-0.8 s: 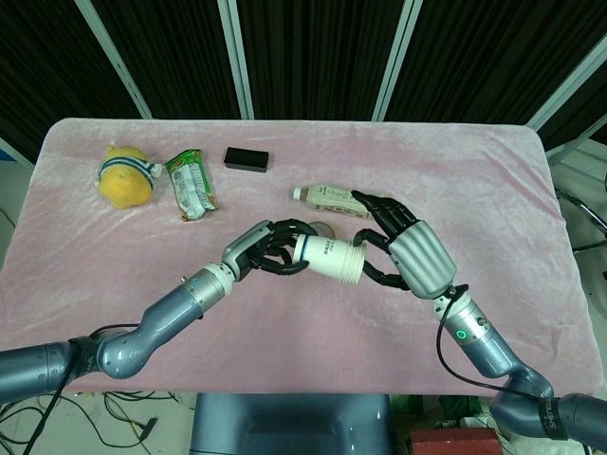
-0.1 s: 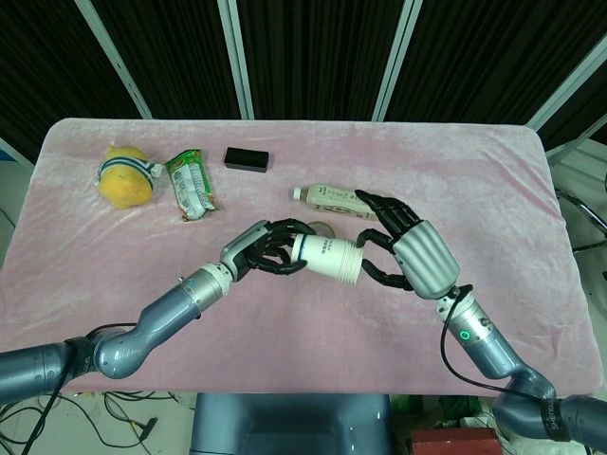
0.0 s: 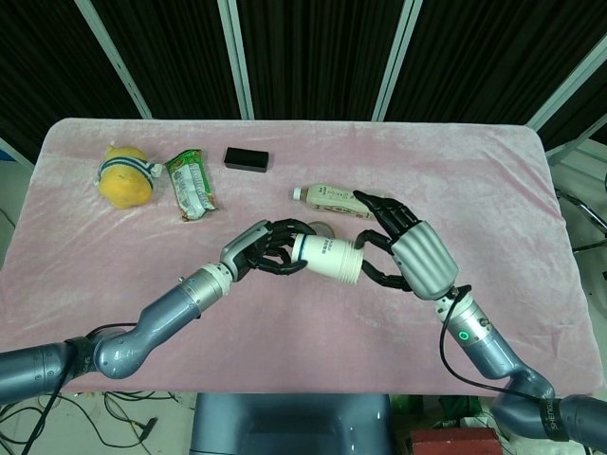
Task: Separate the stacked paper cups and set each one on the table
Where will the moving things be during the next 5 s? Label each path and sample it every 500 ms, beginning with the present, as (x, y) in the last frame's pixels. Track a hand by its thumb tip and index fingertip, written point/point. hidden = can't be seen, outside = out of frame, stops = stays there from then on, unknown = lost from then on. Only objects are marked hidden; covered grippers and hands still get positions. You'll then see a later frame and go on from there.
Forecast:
white paper cup stack: (322, 256) (321, 255) (321, 258) (317, 256) (292, 245) (268, 248) (240, 250) (210, 252) (208, 263) (212, 268) (212, 271)
white paper cup stack: (334, 260) (333, 260) (334, 262) (337, 263) (360, 254) (382, 253) (397, 270) (403, 298) (403, 309) (399, 311) (397, 310)
left robot hand: (306, 263)/(315, 234) (305, 262)/(314, 233) (308, 265)/(316, 236) (302, 262)/(311, 235) (274, 252)/(282, 224) (248, 254)/(257, 225) (223, 256)/(235, 227) (199, 261)/(213, 230) (197, 271)/(212, 242) (200, 274)/(214, 247) (200, 276)/(214, 250)
right robot hand: (361, 263)/(357, 247) (360, 262)/(359, 255) (360, 265)/(359, 258) (364, 266)/(364, 260) (389, 257)/(390, 251) (408, 254)/(409, 246) (416, 265)/(416, 258) (414, 288)/(413, 282) (409, 299)/(408, 293) (404, 300)/(402, 294) (398, 299)/(397, 293)

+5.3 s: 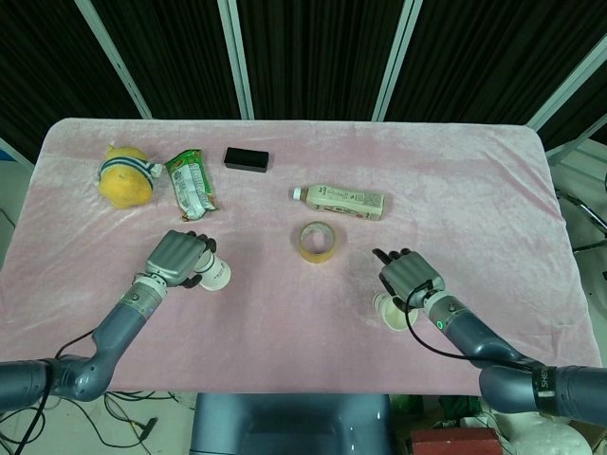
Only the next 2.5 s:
white paper cup stack: (396, 311) (396, 311) (394, 305) (391, 295) stops
left robot hand: (200, 277)/(213, 250) (200, 277)/(212, 250) (198, 279)/(213, 245) (196, 279)/(216, 235) (182, 266)/(199, 213) (107, 282)/(111, 223)
right robot hand: (395, 300)/(394, 294) (395, 300)/(394, 294) (395, 297)/(386, 282) (401, 289)/(380, 254) (449, 260)/(438, 208) (559, 275)/(568, 215)

